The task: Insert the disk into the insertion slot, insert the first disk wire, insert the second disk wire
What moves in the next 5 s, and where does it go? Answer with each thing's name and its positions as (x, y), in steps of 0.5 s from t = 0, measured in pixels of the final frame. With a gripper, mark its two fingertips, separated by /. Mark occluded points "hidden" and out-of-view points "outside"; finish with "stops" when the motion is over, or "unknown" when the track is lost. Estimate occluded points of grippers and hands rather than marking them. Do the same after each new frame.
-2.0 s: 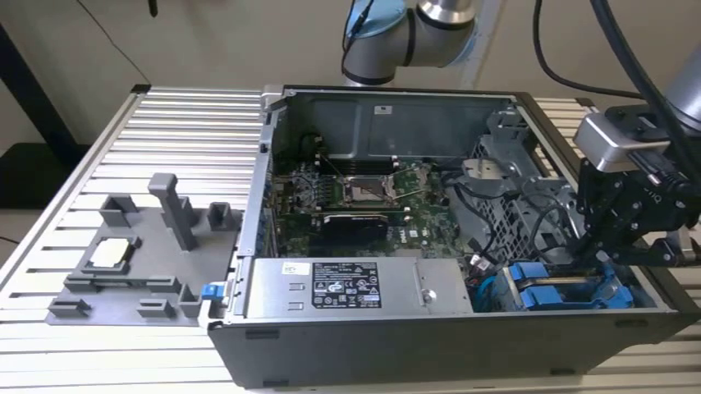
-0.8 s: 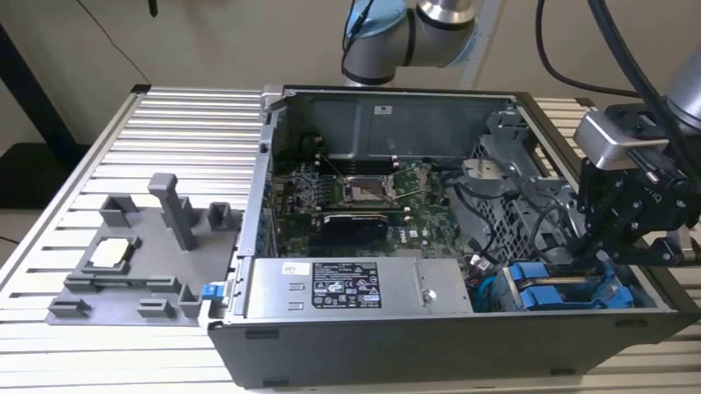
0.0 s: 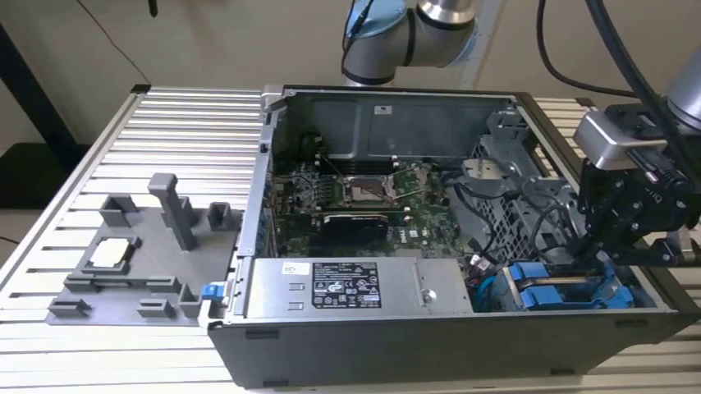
gripper: (585, 253)/(590, 260) (585, 253)/(590, 261) (584, 254)/(589, 261) (583, 255)/(588, 262) (583, 255)/(587, 263) (582, 255)/(587, 263) (580, 252)/(590, 266) (587, 245)/(596, 259) (597, 234)/(607, 248) (609, 220)/(620, 234) (612, 216)/(623, 230)

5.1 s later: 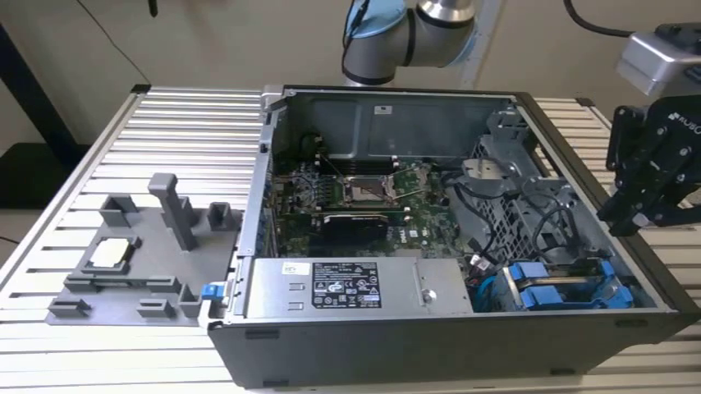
gripper: (611, 215)/(622, 229) (603, 210)/(613, 223) (586, 205)/(596, 218) (567, 195)/(576, 208) (556, 189)/(564, 202) (554, 188)/(562, 201) (547, 188)/(555, 201) (535, 187)/(543, 200) (523, 186)/(530, 199) (516, 186)/(524, 198) (513, 185)/(520, 198)

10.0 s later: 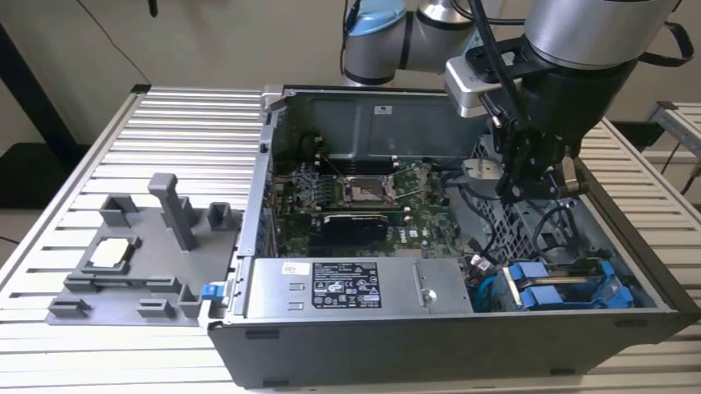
long black disk cable: (483, 206) (484, 207) (484, 208) (487, 210) (497, 215) (508, 220) (514, 223) (498, 215) (482, 206) stops
gripper: (508, 193)/(512, 198) (509, 193)/(511, 197) (509, 194)/(511, 198) (515, 207)/(517, 211) (530, 218)/(532, 223) (542, 228)/(544, 232) (552, 236)/(555, 240) (558, 241)/(561, 246) (559, 240)/(562, 245) (561, 233)/(564, 237) (558, 224)/(561, 228)

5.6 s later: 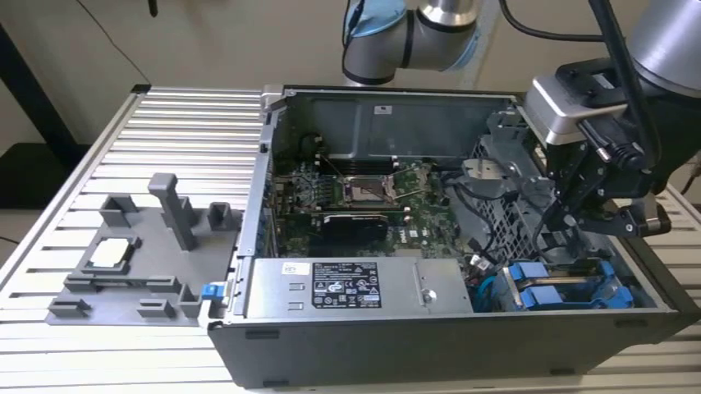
gripper: (556, 219)/(558, 224) (557, 214)/(559, 218) (543, 208)/(546, 212) (529, 193)/(532, 197) (517, 183)/(529, 202) (511, 181)/(523, 200) (510, 182)/(522, 200) (508, 184)/(520, 202) (506, 184)/(518, 202) stops

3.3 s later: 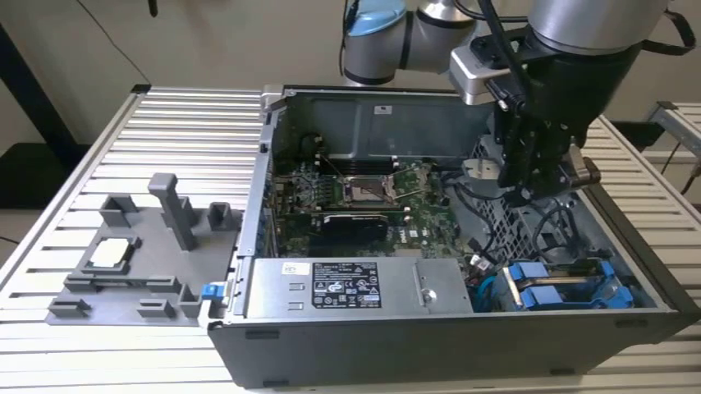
long black disk cable: (481, 206) (481, 206) (481, 206) (481, 206) (481, 206) (482, 206) (483, 206) (484, 206) (489, 209) (495, 213) (506, 219)
gripper: (509, 184)/(521, 201) (507, 184)/(518, 202) (505, 185)/(516, 203) (506, 188)/(513, 200) (506, 188)/(513, 200) (508, 191)/(511, 196) (508, 192)/(511, 196) (509, 193)/(512, 198) (517, 202)/(520, 206) (527, 213)/(530, 218) (538, 224)/(541, 229)

